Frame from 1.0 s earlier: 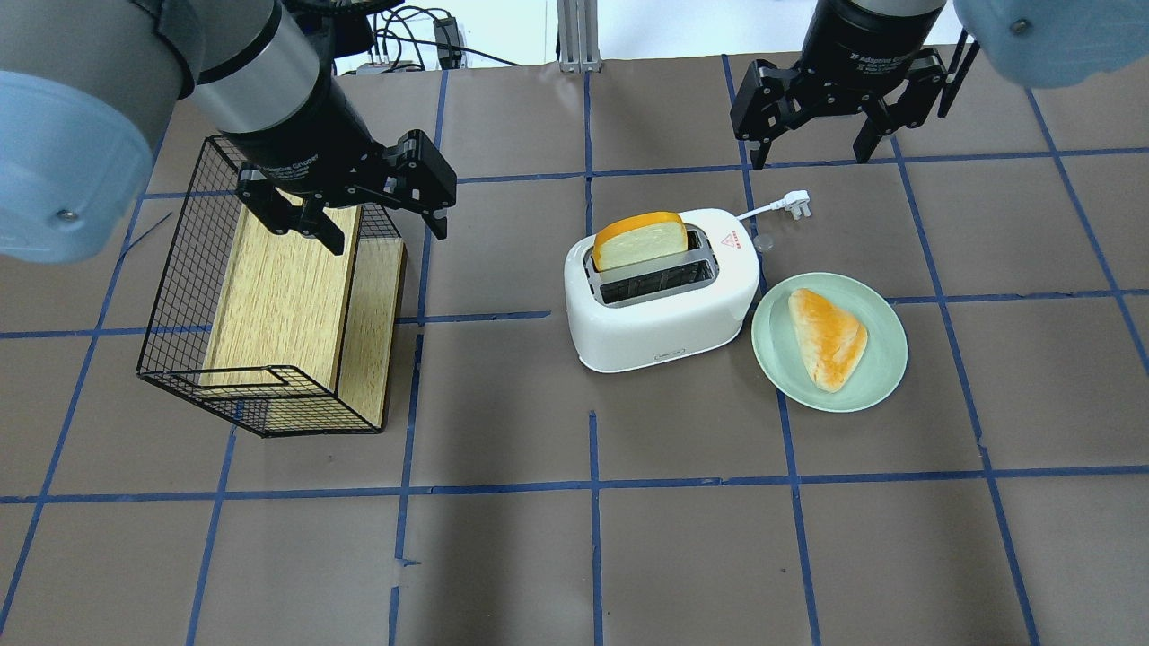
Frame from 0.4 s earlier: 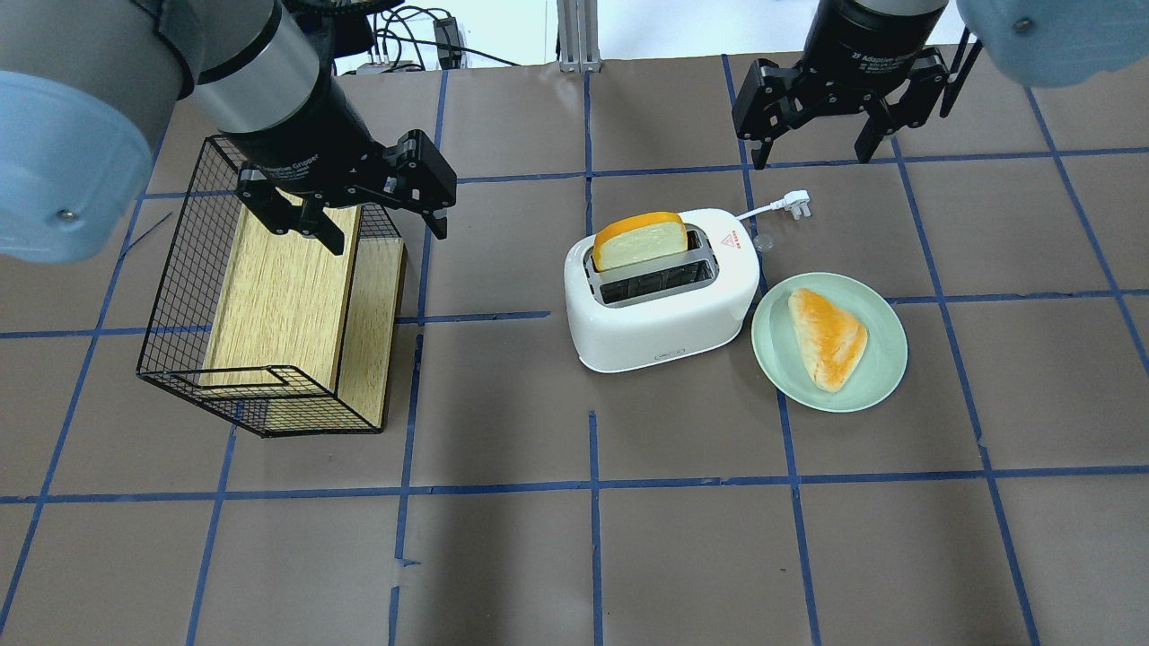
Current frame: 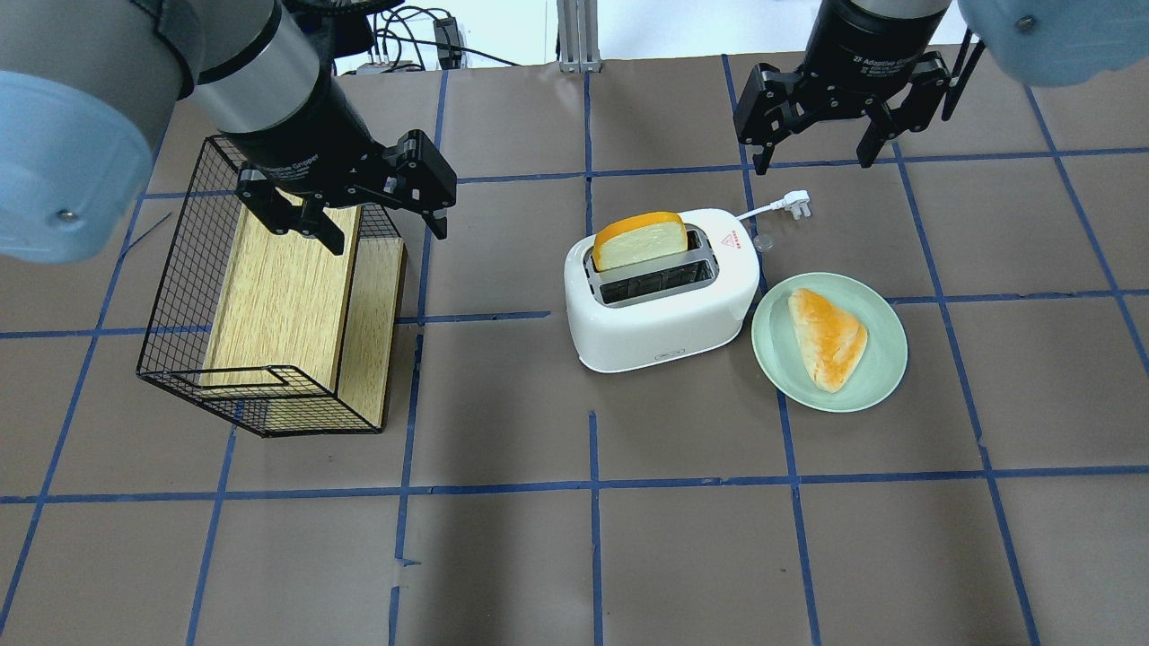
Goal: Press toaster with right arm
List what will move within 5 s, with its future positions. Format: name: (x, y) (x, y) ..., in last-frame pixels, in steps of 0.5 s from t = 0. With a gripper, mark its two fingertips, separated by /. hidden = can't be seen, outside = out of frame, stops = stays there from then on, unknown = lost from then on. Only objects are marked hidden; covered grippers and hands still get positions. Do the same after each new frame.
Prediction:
right gripper: (759, 172)/(865, 165) (759, 180)/(864, 173) (769, 181)/(842, 178) (781, 180)/(819, 183) (788, 178)/(796, 185) (773, 173)/(779, 178) (770, 201)/(774, 207) (771, 216)/(775, 222) (773, 224)/(777, 229) (765, 234)/(769, 239) (762, 248)/(765, 253)

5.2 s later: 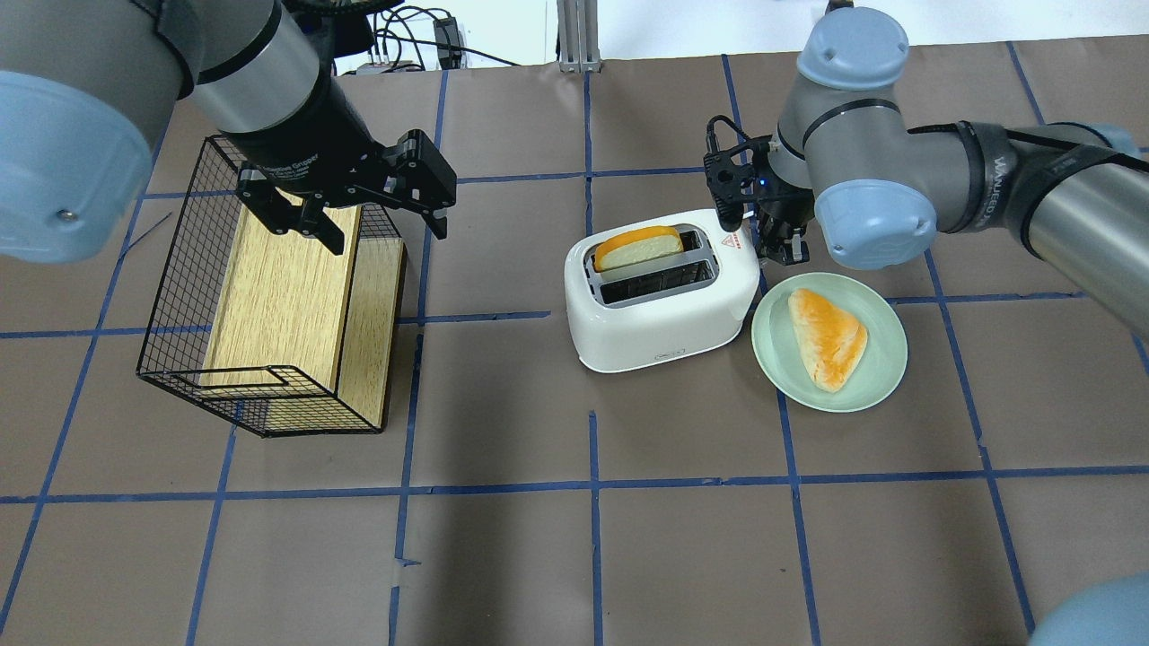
right gripper: (761, 255)/(765, 260) (759, 264)/(763, 269) (759, 266)/(763, 271) (761, 260)/(764, 265) (772, 235)/(776, 241) (791, 197)/(796, 204) (780, 178)/(790, 187) (774, 175)/(801, 177) (785, 173)/(857, 162) (793, 166)/(898, 155) (799, 169)/(905, 161)

